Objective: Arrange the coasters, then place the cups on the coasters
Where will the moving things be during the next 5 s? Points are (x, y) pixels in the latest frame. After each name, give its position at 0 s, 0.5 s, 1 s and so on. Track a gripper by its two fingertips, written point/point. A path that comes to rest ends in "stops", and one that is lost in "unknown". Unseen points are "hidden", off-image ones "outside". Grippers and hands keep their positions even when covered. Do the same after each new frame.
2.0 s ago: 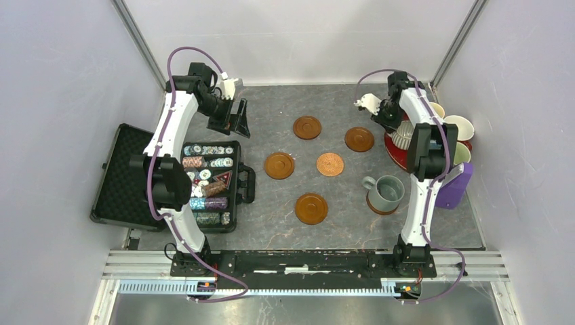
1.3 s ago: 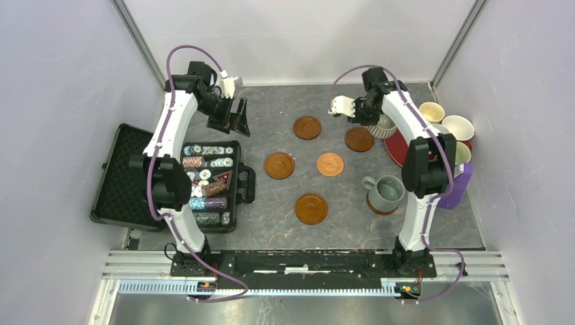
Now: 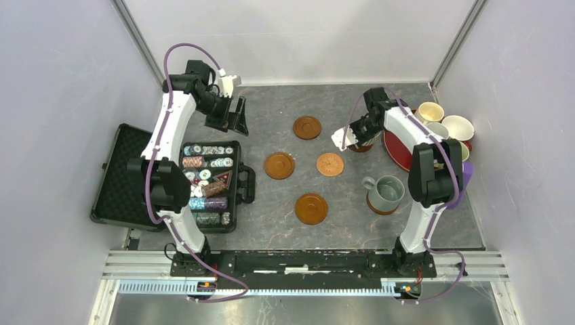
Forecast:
robot's left gripper: (228, 130)/(247, 133) (228, 130)/(247, 133) (228, 131)/(247, 134) (228, 132)/(247, 135) (227, 132)/(246, 135) (227, 131)/(246, 134) (228, 122)/(247, 126) stops
robot's right gripper: (351, 139)/(349, 135) (351, 140)/(349, 136) (351, 140)/(349, 136) (349, 140)/(347, 136) (351, 143)/(345, 133) (354, 130)/(349, 115) (359, 117)/(373, 105) (369, 122)/(387, 121) (369, 127)/(380, 126) (370, 131)/(376, 131) (366, 131)/(375, 130)

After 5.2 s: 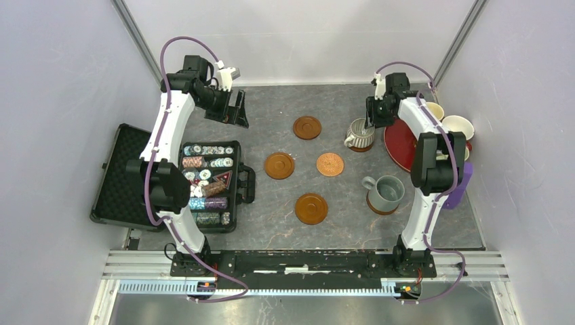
robot's right gripper: (366, 127)/(375, 126) (368, 126)/(374, 126) (368, 126)/(372, 125) (369, 125)/(371, 124) (366, 125)/(370, 123) (364, 123)/(377, 116) (391, 101)/(413, 88) (412, 136)/(434, 137) (410, 146)/(428, 151) (414, 144)/(429, 149) (419, 148)/(424, 149)

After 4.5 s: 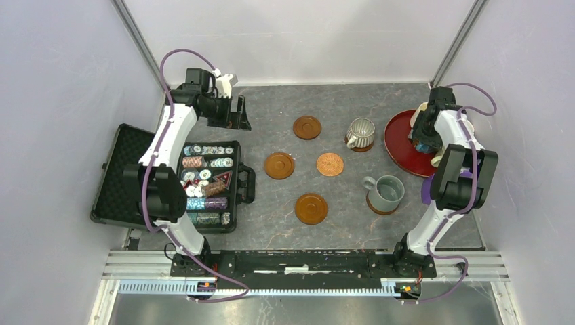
blue mug: (429, 138) (428, 138) (427, 140) (418, 135) (387, 97) (332, 92) (308, 106) (306, 117) stops
robot's right gripper: (414, 144)/(428, 149) (419, 148)/(424, 149) (418, 152)/(421, 153) (416, 152)/(420, 153) (398, 121)/(401, 121) (330, 96)/(332, 95) (312, 125)/(314, 124) (312, 132)/(315, 131) stops

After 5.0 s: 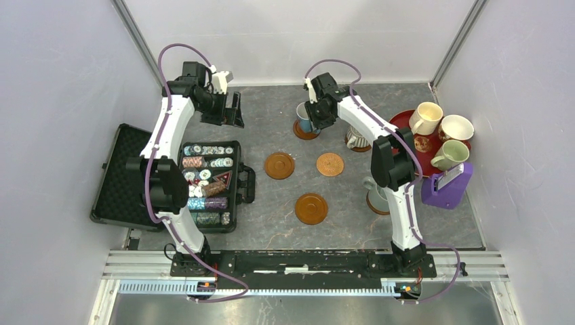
cream yellow mug: (427, 118) (427, 118) (427, 118) (427, 118) (427, 118) (427, 118) (427, 118) (424, 119) (420, 120) (417, 108) (391, 85)
robot's right gripper: (312, 130)/(319, 129) (310, 132)/(317, 130) (306, 134)/(320, 131) (333, 105)/(355, 99) (407, 114)/(430, 118) (409, 123)/(427, 127) (410, 122)/(424, 126) (418, 127)/(422, 128) (418, 128)/(421, 129) (419, 121)/(422, 121) (398, 93)/(402, 92)

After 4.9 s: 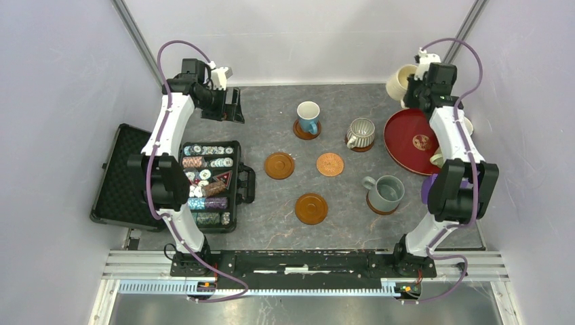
cream yellow mug: (403, 84) (311, 85) (275, 149) (277, 157) stops
robot's left gripper: (223, 119)/(243, 121) (220, 118)/(240, 119) (209, 118)/(229, 118) (208, 119)/(229, 119) (209, 120)/(229, 120) (209, 121)/(229, 121) (209, 121)/(229, 122) (209, 121)/(229, 121) (209, 122)/(230, 122) (211, 125)/(231, 124) (212, 119)/(232, 119)
robot's right gripper: (405, 98)/(409, 98) (326, 95)/(328, 92) (290, 148)/(290, 145) (294, 161)/(294, 158) (293, 154)/(293, 151) (294, 154)/(294, 151) (294, 155)/(294, 153) (295, 158)/(295, 155) (293, 162)/(292, 150) (309, 148)/(311, 123) (374, 105)/(397, 93)

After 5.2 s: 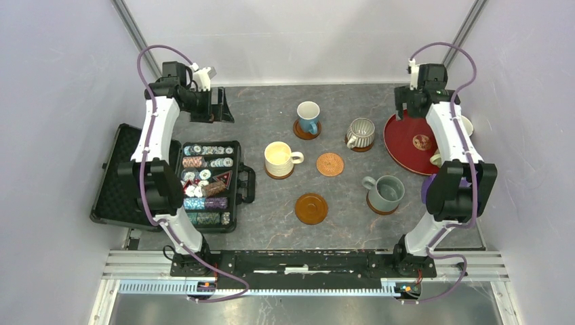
light green mug: (451, 154) (451, 154) (451, 154) (450, 154) (449, 154) (446, 154) (441, 154) (419, 143) (407, 139) stops
robot's right gripper: (401, 116)/(427, 112) (416, 130)/(439, 134) (424, 153)/(446, 160) (429, 155)/(449, 162) (430, 157)/(443, 162) (434, 157)/(441, 160) (429, 163)/(432, 164) (416, 154)/(419, 154) (407, 148)/(415, 148) (403, 152)/(415, 150) (408, 153)/(414, 152)

